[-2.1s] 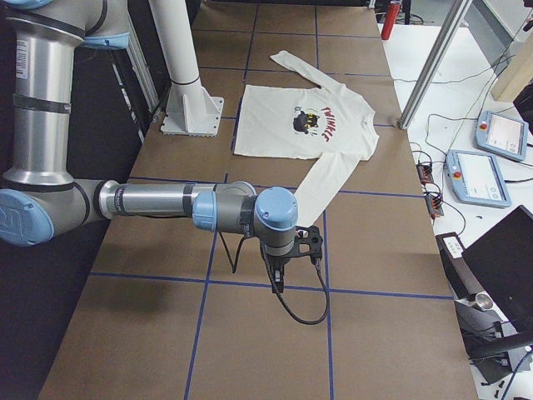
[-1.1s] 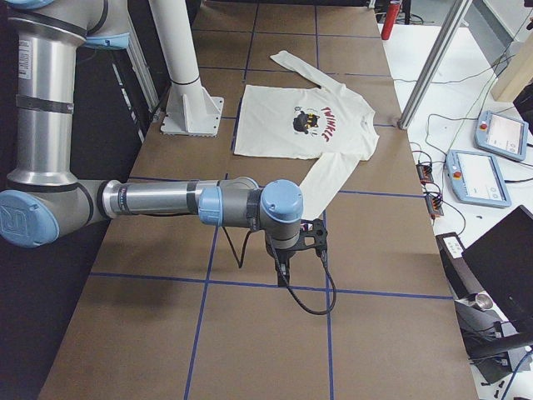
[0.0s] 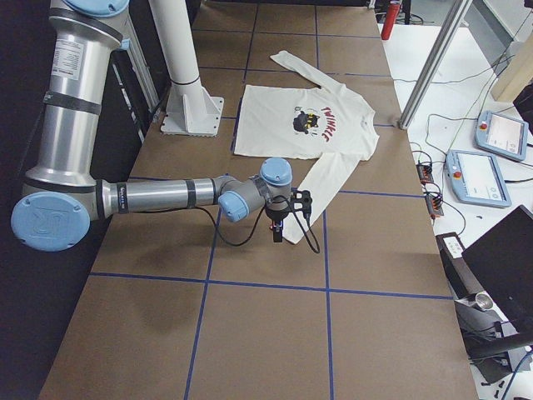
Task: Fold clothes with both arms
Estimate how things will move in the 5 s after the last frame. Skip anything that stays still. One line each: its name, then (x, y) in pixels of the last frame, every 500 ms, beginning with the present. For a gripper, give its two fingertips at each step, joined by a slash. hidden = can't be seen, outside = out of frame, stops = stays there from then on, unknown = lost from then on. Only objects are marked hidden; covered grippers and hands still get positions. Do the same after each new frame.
white long-sleeved shirt: (310, 131) (310, 131) (310, 131) (310, 130) (310, 130) (311, 129) (310, 124) (310, 119) (307, 117) stops
robot's right gripper: (279, 216)/(279, 239) (284, 218)/(286, 239) (286, 226)/(287, 246) (286, 225)/(287, 242) (286, 230)/(287, 231) (301, 204)/(301, 205) (332, 145)/(332, 146) (348, 89)/(348, 90) (325, 73)/(325, 73) (314, 79)/(315, 80) (309, 77)/(309, 78)

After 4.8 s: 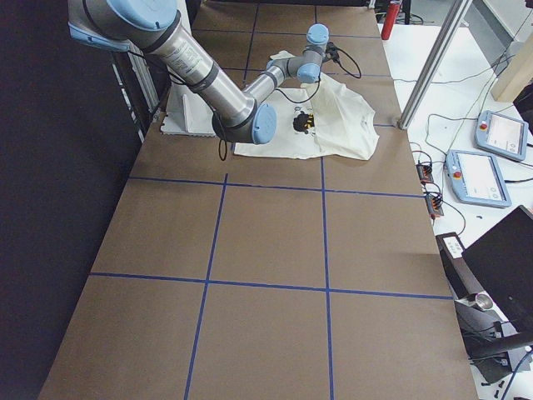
robot's left gripper: outside outside/(311, 1) outside/(312, 0) (315, 4)/(314, 12) (296, 28)/(299, 34) (280, 45)/(285, 52) (278, 48)/(284, 55) (277, 51)/(282, 57) (278, 53)/(281, 57) (280, 56)/(280, 56) (287, 53)/(287, 54)
robot's right gripper: (311, 79)/(311, 80) (305, 75)/(305, 76) (298, 71)/(301, 81) (311, 82)/(314, 96) (329, 116)/(333, 132) (338, 139)/(344, 156) (339, 142)/(344, 159) (339, 142)/(344, 159) (339, 141)/(344, 158) (339, 141)/(345, 159) (335, 156)/(339, 175)

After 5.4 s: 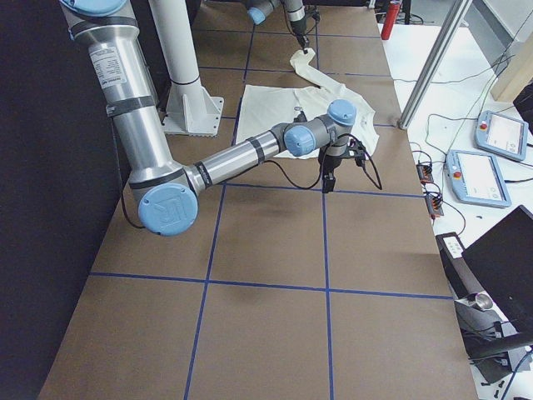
robot's left gripper: (308, 55)/(308, 55) (333, 67)/(333, 67) (320, 87)/(320, 87) (302, 116)/(302, 116) (291, 140)/(292, 141) (289, 133)/(291, 141) (292, 111)/(292, 119) (290, 79)/(289, 87) (284, 59)/(281, 68) stops
robot's right gripper: (321, 173)/(324, 193) (312, 184)/(314, 206) (312, 185)/(313, 207) (312, 187)/(313, 208) (312, 185)/(314, 207) (312, 182)/(314, 203) (307, 166)/(307, 187) (288, 146)/(285, 164) (260, 139)/(256, 155) (244, 143)/(239, 159) (240, 147)/(236, 159)

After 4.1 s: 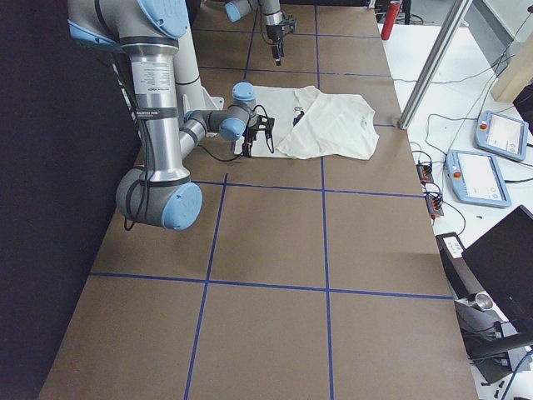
robot's left gripper: (283, 58)/(280, 66) (283, 57)/(280, 65) (284, 56)/(281, 64) (285, 55)/(282, 63) (285, 55)/(283, 63) (275, 62)/(275, 71) (250, 78)/(252, 87) (250, 82)/(252, 91) (251, 86)/(252, 90) (250, 87)/(251, 87) (247, 74)/(247, 74)
robot's right gripper: (254, 141)/(250, 157) (241, 144)/(237, 159) (240, 149)/(236, 159) (243, 153)/(241, 157) (243, 154)/(243, 154) (243, 147)/(243, 147) (246, 141)/(246, 141) (248, 138)/(248, 138) (249, 138)/(249, 138) (249, 138)/(249, 138) (243, 133)/(243, 133)

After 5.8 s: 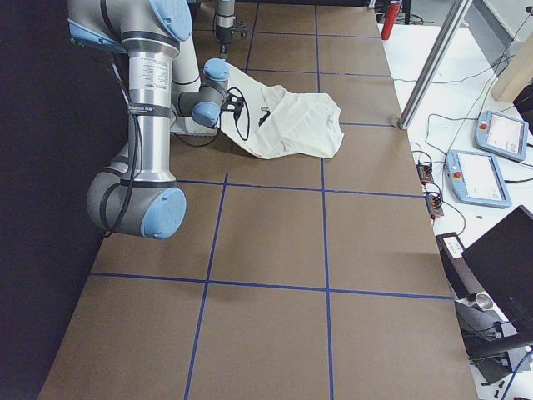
white long-sleeved shirt: (278, 117) (289, 119) (296, 119) (303, 120) (308, 120) stops
robot's left gripper: (225, 65)/(225, 66) (241, 64)/(241, 64) (273, 58)/(273, 59) (300, 64)/(300, 64) (317, 75)/(317, 75) (324, 79)/(324, 79) (324, 80)/(324, 80) (325, 73)/(327, 79) (321, 63)/(325, 71) (319, 61)/(322, 69) (318, 60)/(321, 68)
robot's right gripper: (215, 126)/(215, 126) (246, 117)/(246, 117) (290, 119)/(290, 119) (322, 131)/(322, 131) (337, 145)/(337, 145) (340, 148)/(340, 149) (341, 146)/(341, 147) (340, 139)/(340, 151) (315, 132)/(317, 149) (290, 142)/(292, 159) (285, 147)/(286, 157)

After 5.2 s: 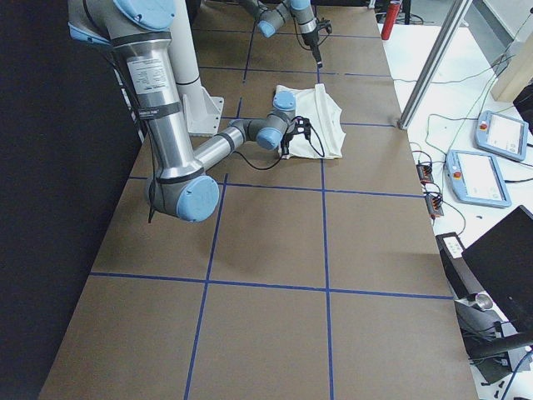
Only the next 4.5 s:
white long-sleeved shirt: (309, 123) (290, 130) (271, 138) (265, 141) (264, 141) (264, 141) (264, 141) (273, 137) (286, 132) (299, 127)
robot's left gripper: (318, 60)/(321, 68) (318, 58)/(321, 66) (315, 60)/(317, 68) (300, 70)/(302, 77) (272, 91)/(276, 99) (266, 97)/(270, 104) (269, 99)/(272, 106) (275, 102)/(275, 103) (293, 97)/(294, 97) (332, 100)/(333, 100)
robot's right gripper: (284, 151)/(285, 155) (264, 156)/(264, 157) (223, 152)/(223, 153) (222, 136)/(223, 147) (249, 116)/(252, 135) (255, 113)/(257, 132) (256, 115)/(259, 134) stops

